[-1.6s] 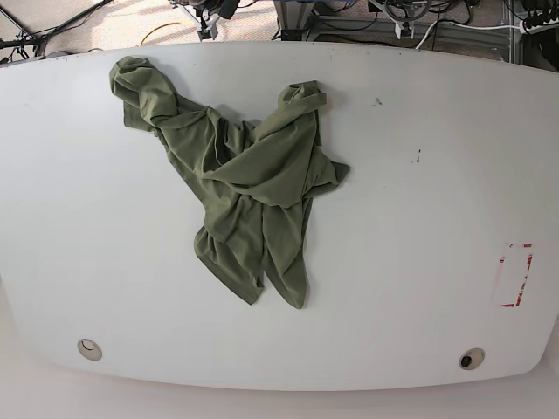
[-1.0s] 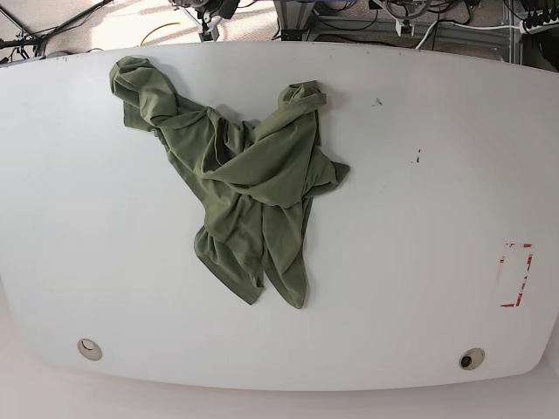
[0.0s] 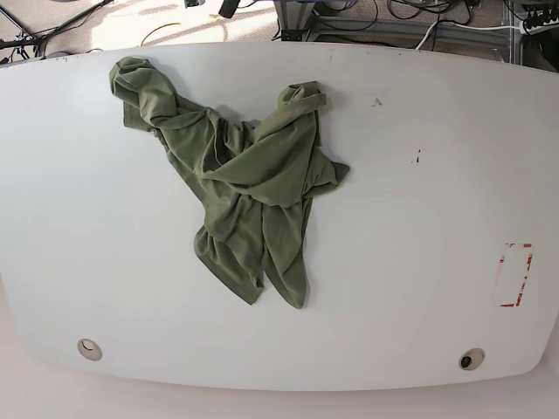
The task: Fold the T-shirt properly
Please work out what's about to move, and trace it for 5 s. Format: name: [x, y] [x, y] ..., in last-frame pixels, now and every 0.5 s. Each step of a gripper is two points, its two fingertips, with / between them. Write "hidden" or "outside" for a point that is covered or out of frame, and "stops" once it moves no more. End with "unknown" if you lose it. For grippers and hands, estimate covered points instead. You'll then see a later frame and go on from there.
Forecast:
robot's left gripper: outside outside [463, 25]/[429, 19] [450, 50]/[406, 42] [448, 79]/[403, 72] [418, 90]/[374, 82] [413, 94]/[369, 84] [413, 92]/[370, 80] [415, 125]/[371, 114] [397, 180]/[356, 170] [361, 184]/[323, 169]
robot's right gripper: outside outside [196, 11]/[192, 12] [187, 73]/[183, 74] [193, 118]/[164, 126] [205, 111]/[180, 128] [226, 115]/[201, 132] [225, 128]/[204, 141] [201, 145]/[200, 146] [190, 161]/[188, 162] [170, 161]/[168, 162]

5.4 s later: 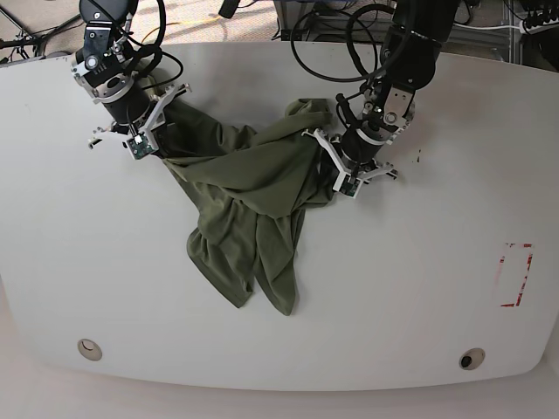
olive green T-shirt: [238, 183] [236, 183] [246, 224] [256, 265] [275, 327] [276, 299] [288, 220] [288, 196] [286, 188] stops
robot's left gripper: [335, 193]/[322, 187] [336, 180]/[335, 180] [400, 196]/[399, 196] [459, 242]/[458, 242] [494, 347]/[493, 347] [465, 297]/[464, 297] [417, 155]/[416, 155] [425, 108]/[425, 108] [451, 113]/[425, 93] [506, 177]/[474, 166] [504, 230]/[473, 226]
robot's right gripper: [166, 158]/[165, 158] [162, 167]/[160, 168] [133, 242]/[132, 243] [107, 315]/[105, 316] [92, 403]/[90, 403] [83, 359]/[81, 360] [96, 235]/[94, 235] [118, 165]/[117, 166] [129, 138]/[127, 138] [130, 139]/[128, 139] [128, 149]/[126, 149]

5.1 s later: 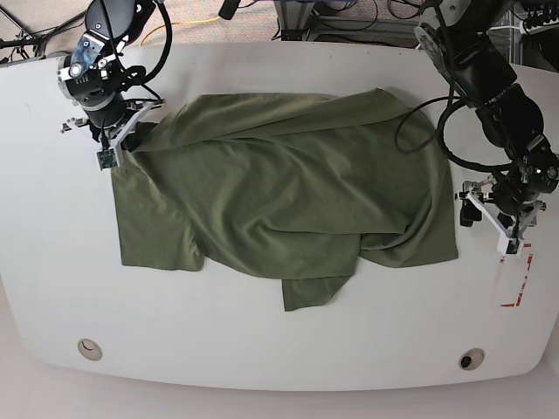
olive green T-shirt: [285, 188] [284, 188] [284, 188] [296, 199] [312, 213] [295, 304] [314, 332] [314, 237] [303, 179] [310, 163] [311, 162]
robot's left gripper: [496, 234]/[466, 231] [464, 238]/[439, 243] [443, 247]/[427, 251] [442, 246]/[442, 246] [505, 275]/[504, 275] outside outside [542, 269]/[541, 269] [517, 148]/[516, 148] [523, 124]/[522, 124] [524, 123]/[523, 123]
robot's right gripper: [128, 148]/[126, 149] [128, 149]/[126, 150] [128, 150]/[126, 150] [126, 162]/[124, 163] [106, 229]/[104, 229] [66, 336]/[64, 336] [46, 385]/[44, 385] [80, 250]/[78, 251] [104, 146]/[103, 146] [122, 116]/[121, 116] [139, 96]/[106, 94]

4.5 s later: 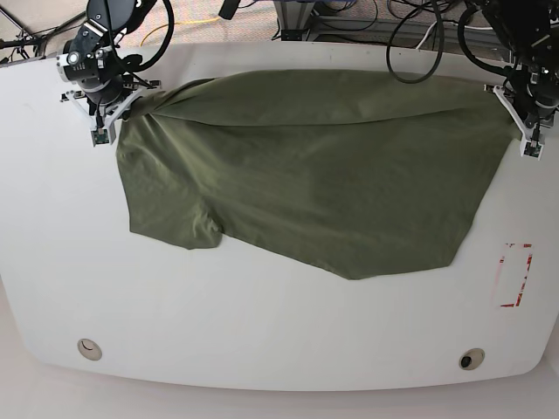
robot's left gripper: [523, 124]/[522, 124] [524, 123]/[523, 123] [521, 126]/[520, 125] [521, 126]/[520, 126] [521, 126]/[521, 126] [522, 123]/[521, 123] [521, 119]/[520, 119] [524, 120]/[516, 118] [540, 151]/[501, 142] [531, 216]/[497, 218] [468, 239]/[438, 240]
robot's right gripper: [122, 116]/[121, 116] [139, 96]/[106, 94] [120, 101]/[94, 99] [135, 135]/[114, 129] [155, 154]/[135, 150] [133, 144]/[111, 140] [144, 146]/[125, 141] [153, 145]/[153, 145] [149, 146]/[149, 146] stops

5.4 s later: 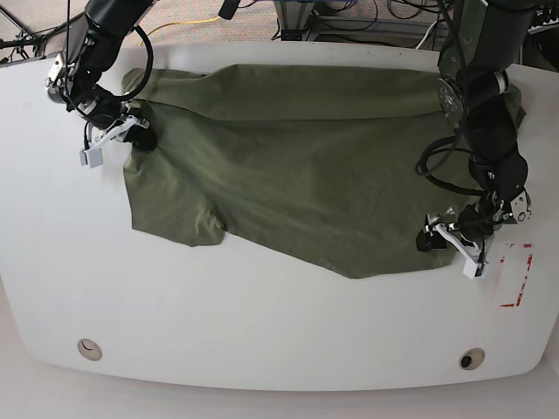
olive green T-shirt: [313, 161] [316, 163] [323, 195] [329, 287] [279, 356] [280, 274] [304, 209] [310, 182] [308, 167] stops
robot's left gripper: [449, 250]/[422, 250] [440, 246]/[439, 246] [476, 259]/[475, 259] [556, 362]/[555, 362] outside [529, 278]/[528, 278] [518, 182]/[517, 182] [509, 145]/[508, 145] [530, 142]/[497, 126] [556, 154]/[522, 146] [517, 149]/[498, 143]
robot's right gripper: [149, 150]/[148, 149] [144, 168]/[143, 168] [128, 248]/[127, 248] [92, 371]/[91, 371] outside [86, 266]/[85, 266] [130, 152]/[129, 152] [144, 104]/[143, 105] [156, 87]/[131, 95] [121, 103]/[91, 108] [160, 150]/[133, 157]

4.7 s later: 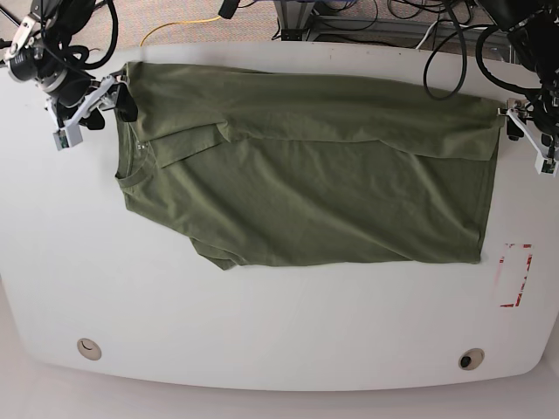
robot's left gripper: [539, 149]/[512, 143] [510, 145]/[492, 140] [510, 141]/[492, 137] [510, 142]/[492, 137] [509, 141]/[492, 137] [510, 141]/[492, 137] [510, 141]/[492, 137] [508, 137]/[491, 132] [508, 137]/[491, 132] [509, 138]/[491, 133] [520, 174]/[501, 169]
robot's right gripper: [130, 121]/[102, 127] [164, 157]/[136, 167] [186, 155]/[165, 165] [178, 159]/[169, 163] [173, 162]/[172, 163] [180, 157]/[167, 163] [174, 160]/[173, 160] [154, 180]/[153, 181] [160, 202]/[159, 202] [161, 209]/[131, 218] [165, 233]/[139, 235]

